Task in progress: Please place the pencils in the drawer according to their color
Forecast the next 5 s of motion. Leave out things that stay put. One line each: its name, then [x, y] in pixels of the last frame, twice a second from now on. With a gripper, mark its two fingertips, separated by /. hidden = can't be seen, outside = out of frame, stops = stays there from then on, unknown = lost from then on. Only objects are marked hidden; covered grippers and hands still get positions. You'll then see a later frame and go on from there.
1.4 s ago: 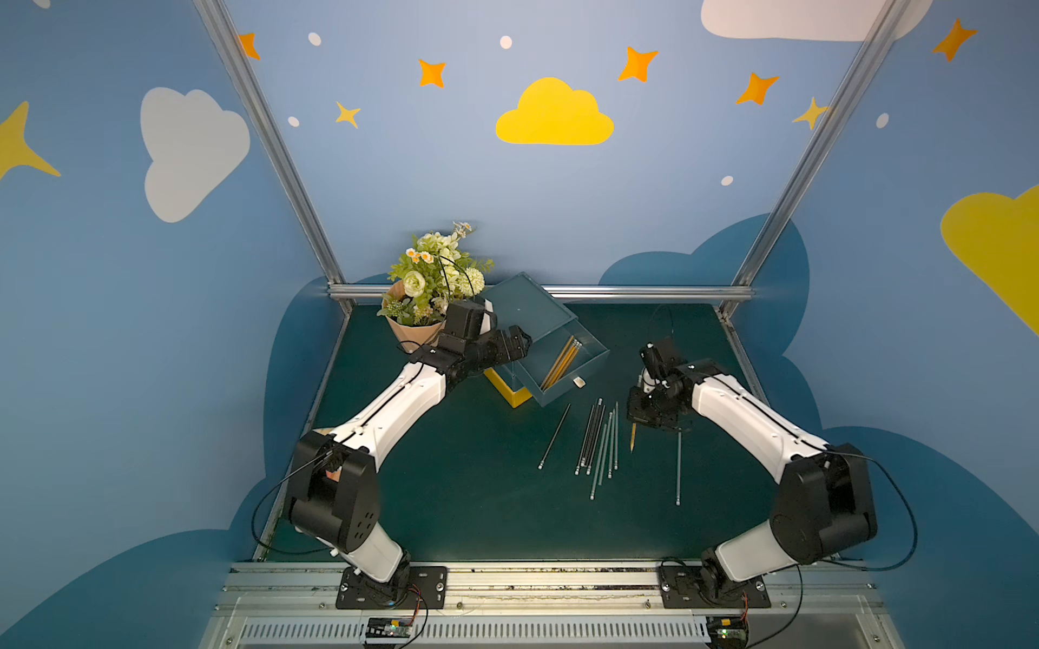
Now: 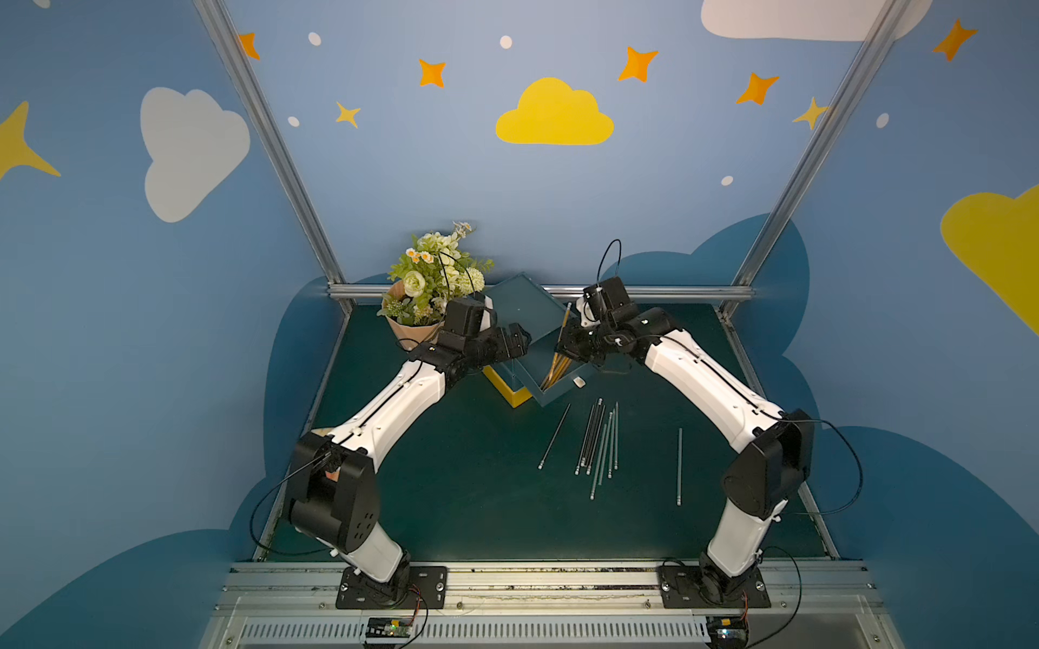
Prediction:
teal drawer with white pull tab: [558, 359] [558, 359] [557, 357] [550, 352] [543, 346] [536, 340] [528, 333] stops
right gripper: [555, 346]/[560, 349] [549, 347]/[556, 353] [546, 350]/[553, 357] [554, 354]/[560, 360] [563, 358]/[567, 362] [558, 354]/[561, 357] [544, 342]/[547, 346] [557, 365]/[562, 372] [549, 370]/[557, 380] [545, 368]/[552, 376] [545, 368]/[549, 372]

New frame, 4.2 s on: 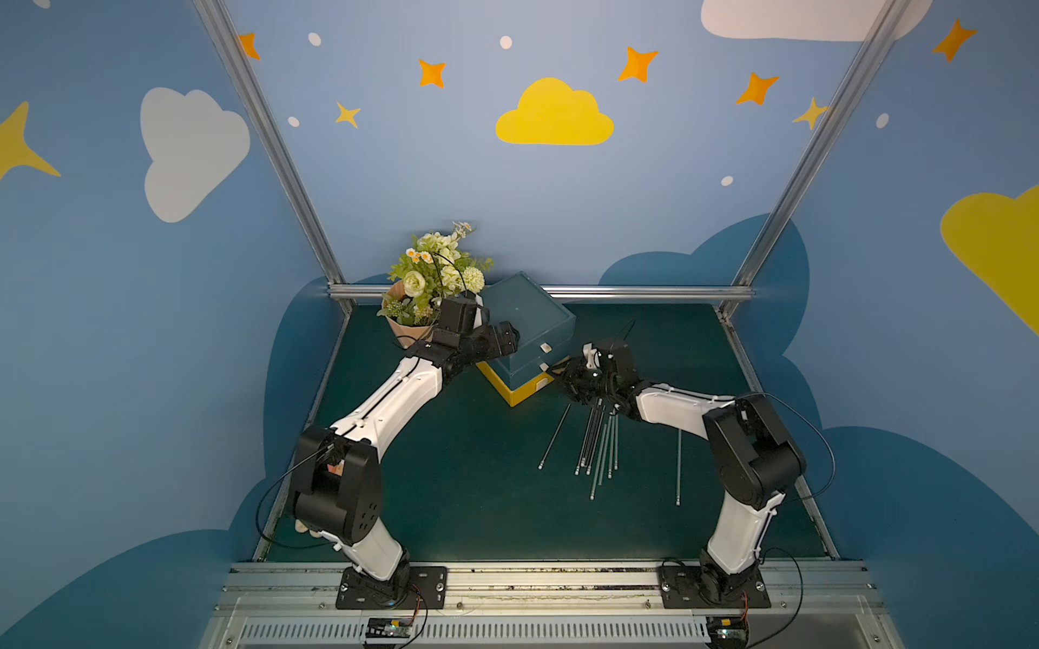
teal drawer with white pull tab: [528, 350] [529, 351] [537, 359] [549, 372] stops
black pencil: [554, 438] [554, 438] [554, 438] [554, 438] [554, 438] [554, 438] [554, 438] [554, 438] [556, 438] [565, 435] [591, 410]
right gripper: [545, 368]/[554, 378] [545, 368]/[551, 374] [553, 376]/[556, 379] [565, 389]/[568, 393] [572, 402]/[578, 410] [560, 439]/[570, 444] [540, 451]/[553, 454] [537, 453]/[552, 456] [545, 453]/[552, 455] [557, 451]/[563, 453] [580, 428]/[584, 432]

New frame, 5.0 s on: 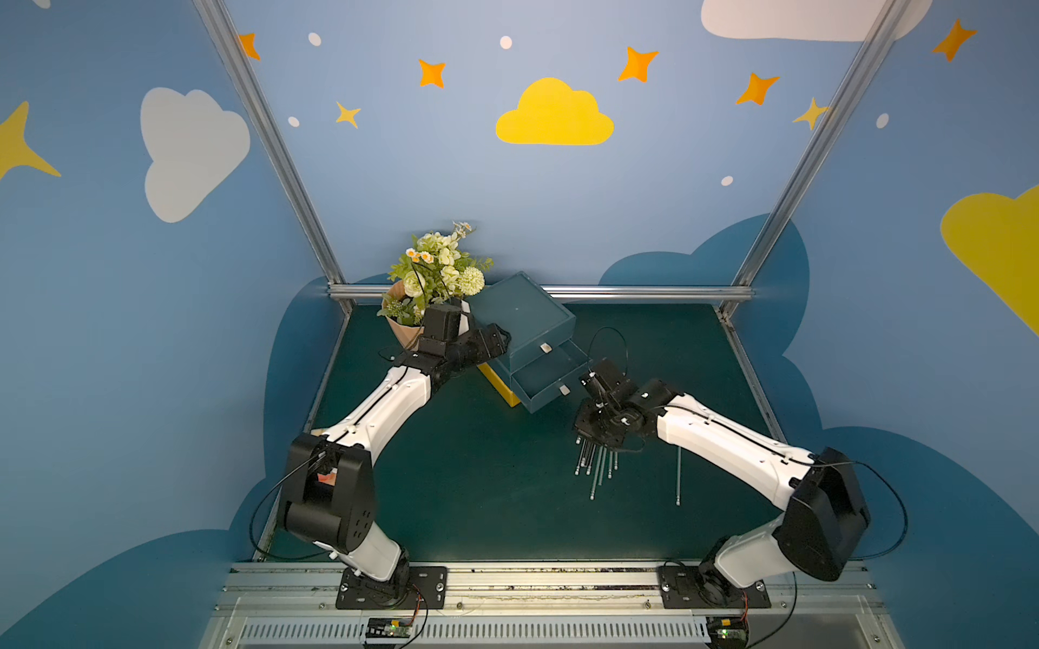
black pencil: [591, 410] [575, 365] [558, 357] [550, 365] [550, 368] stops
right gripper: [580, 428]/[584, 432] [562, 378]/[567, 381] [544, 370]/[549, 373] [533, 381]/[539, 385] [533, 367]/[541, 375] [570, 393]/[579, 400] [580, 393]/[587, 401] [568, 387]/[574, 396] [562, 389]/[567, 394] [570, 397]/[573, 400] [576, 400]/[581, 406]

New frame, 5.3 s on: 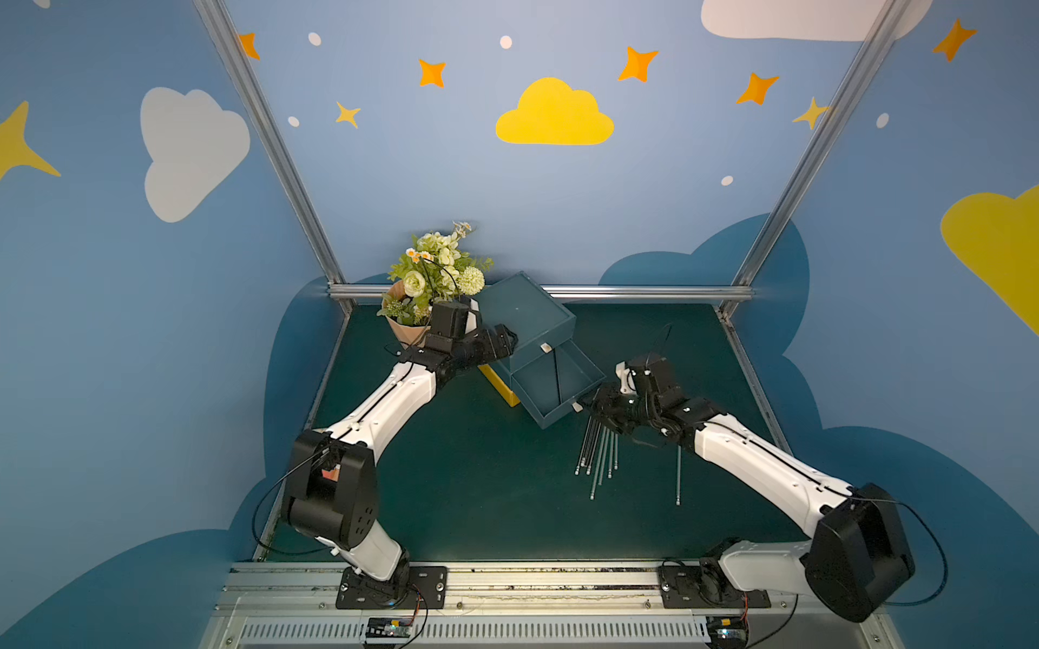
black pencil: [597, 440] [597, 440] [597, 440] [597, 440] [600, 435] [602, 430] [605, 425] [616, 398] [594, 372] [567, 360] [552, 373]
right gripper: [576, 399]/[584, 409] [589, 446]/[599, 451] [589, 450]/[599, 453] [589, 454]/[599, 455] [592, 450]/[601, 452] [595, 445]/[603, 446] [598, 439]/[605, 441] [607, 416]/[612, 419] [585, 389]/[590, 393] [559, 374]/[564, 377] [552, 378]/[559, 382]

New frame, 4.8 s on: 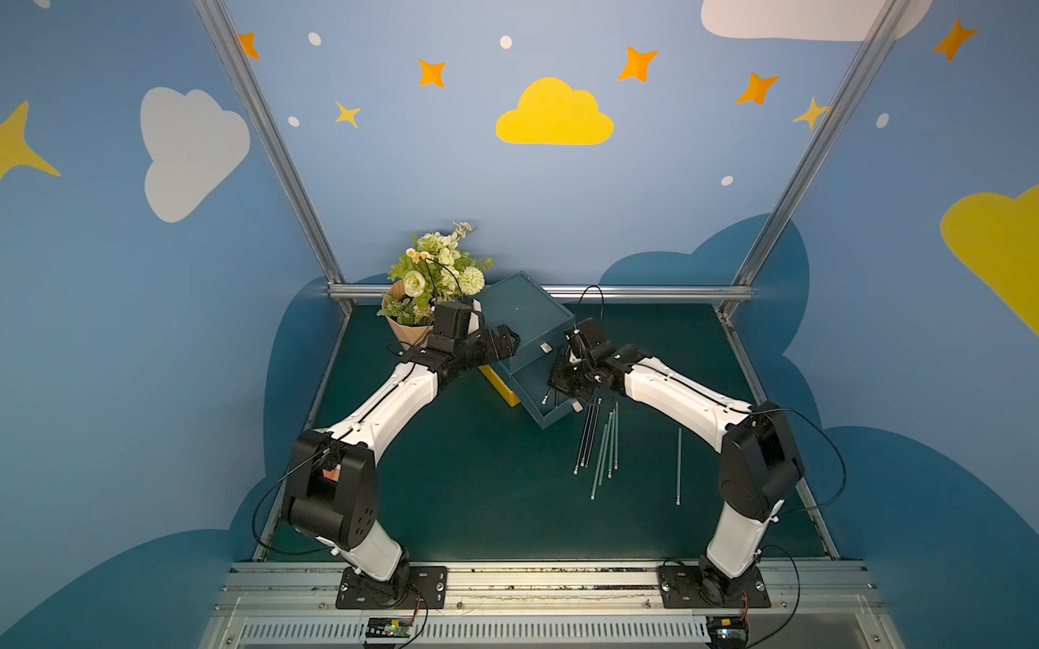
black pencil: [593, 433] [593, 433] [593, 433] [593, 433] [592, 432] [591, 432] [591, 432] [591, 432] [594, 432] [603, 403] [593, 374]
right gripper: [549, 383]/[555, 386] [557, 370]/[565, 375] [594, 433]/[604, 436] [588, 448]/[597, 449] [586, 448]/[596, 449] [584, 448]/[594, 449] [584, 445]/[592, 447] [585, 444]/[592, 445] [589, 447]/[595, 449] [594, 420]/[600, 422] [584, 388]/[589, 392]

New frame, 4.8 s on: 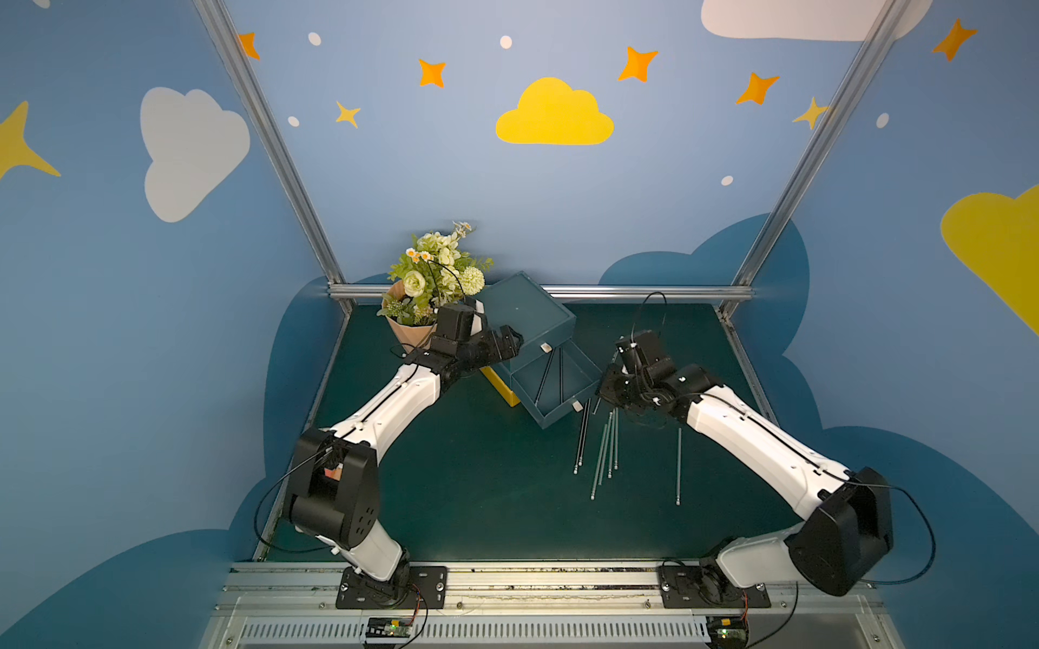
black pencil: [607, 380] [571, 366] [555, 374] [549, 381] stops
right gripper: [597, 394]/[602, 398] [564, 379]/[568, 383] [556, 375]/[563, 380] [570, 399]/[579, 403] [588, 442]/[598, 445] [579, 450]/[589, 452] [577, 446]/[587, 447] [577, 445]/[587, 446] stops

